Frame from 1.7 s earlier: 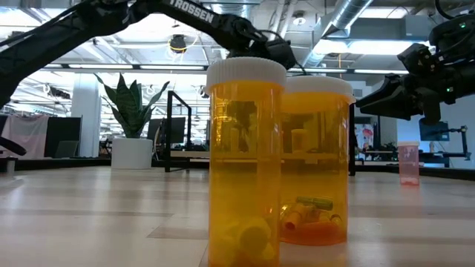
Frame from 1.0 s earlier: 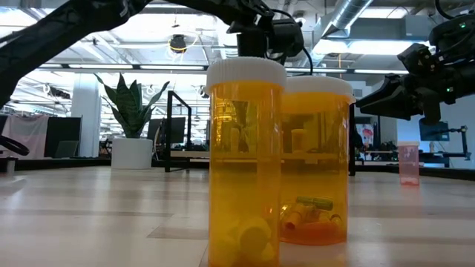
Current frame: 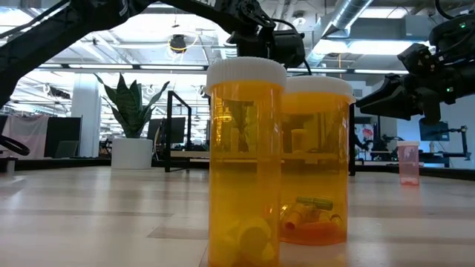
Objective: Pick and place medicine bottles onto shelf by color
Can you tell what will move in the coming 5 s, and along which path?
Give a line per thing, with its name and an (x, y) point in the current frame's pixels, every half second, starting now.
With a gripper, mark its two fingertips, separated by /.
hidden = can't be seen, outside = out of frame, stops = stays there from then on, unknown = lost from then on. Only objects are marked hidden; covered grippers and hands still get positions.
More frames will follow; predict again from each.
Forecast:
pale green pill bottle: (252, 120) (252, 122) (253, 127) (253, 131) (254, 135) (254, 138) stops
robot's left gripper: (242, 132)/(264, 135) (243, 132)/(264, 134) (247, 139)/(258, 141) (251, 138)/(258, 138) (252, 143)/(259, 143) (253, 142)/(260, 143) (254, 143)/(261, 144) (248, 123)/(255, 124) (215, 92)/(222, 92) (93, 77)/(98, 78) outside/(31, 72)

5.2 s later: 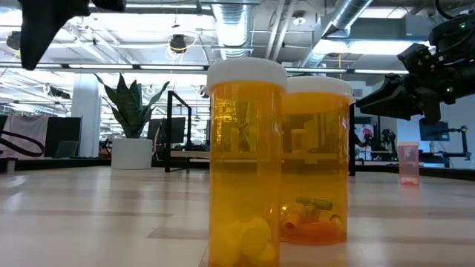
pink pill bottle: hidden hidden hidden hidden hidden (82, 133) (174, 144) (226, 149) (243, 156) stops
robot's left gripper: outside/(27, 68) outside outside outside outside (48, 139)/(70, 142) (178, 144)/(188, 146) (233, 143)/(241, 142) (241, 157)/(249, 156) (239, 159)/(247, 159) (237, 159)/(249, 159)

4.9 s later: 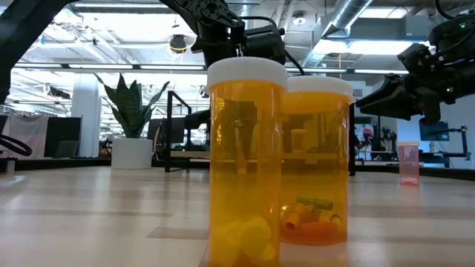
robot's left gripper: (237, 159)/(249, 159) (235, 156)/(255, 155) (218, 127)/(245, 125) (150, 92)/(172, 95) (4, 59)/(57, 73) outside outside outside outside outside outside

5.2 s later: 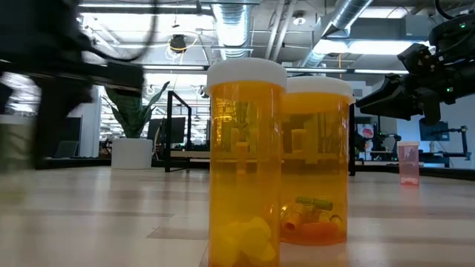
pale green pill bottle: (13, 159) (115, 148) (180, 145) (190, 152) (197, 157) stops
robot's left gripper: (6, 168)/(37, 168) (146, 153)/(161, 153) (184, 146)/(195, 145) (191, 159)/(201, 158) (193, 163)/(203, 162) (189, 164)/(208, 162) (197, 149)/(228, 144) (194, 110)/(231, 103) (192, 99)/(231, 89) (179, 84)/(222, 67) (171, 72)/(208, 40)

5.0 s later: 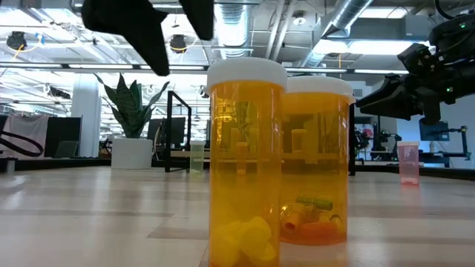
slim orange pill bottle: (246, 166) (246, 166) (246, 166) (246, 166) (246, 166) (246, 166) (245, 166) (244, 166) (230, 166) (209, 165) (187, 164)
robot's left gripper: (171, 72)/(208, 40) (149, 85)/(194, 20) (141, 30)/outside (191, 48)/outside (215, 117)/outside (229, 137)/(326, 43) (233, 147)/(322, 80) (231, 181)/(321, 138) (236, 177)/(306, 146) (227, 181)/(257, 170) (194, 186)/(214, 183)

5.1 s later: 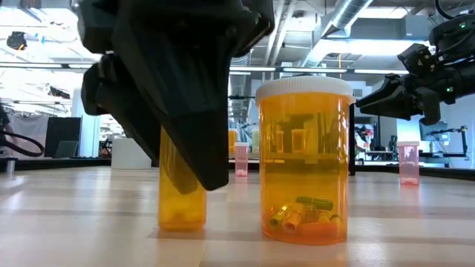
slim orange pill bottle: (183, 164) (177, 162) (173, 157) (207, 110) (231, 86) (232, 94) (232, 104) (232, 115) (232, 121) (232, 125) (230, 126)
robot's left gripper: (197, 186)/(216, 182) (190, 189)/(207, 187) (188, 189)/(200, 188) (211, 126)/(221, 124) (245, 89)/(252, 89) (229, 105)/(236, 105) (226, 118)/(234, 119) (231, 130)/(238, 130) (234, 130)/(241, 130) (231, 139)/(238, 139) (226, 139)/(234, 139)

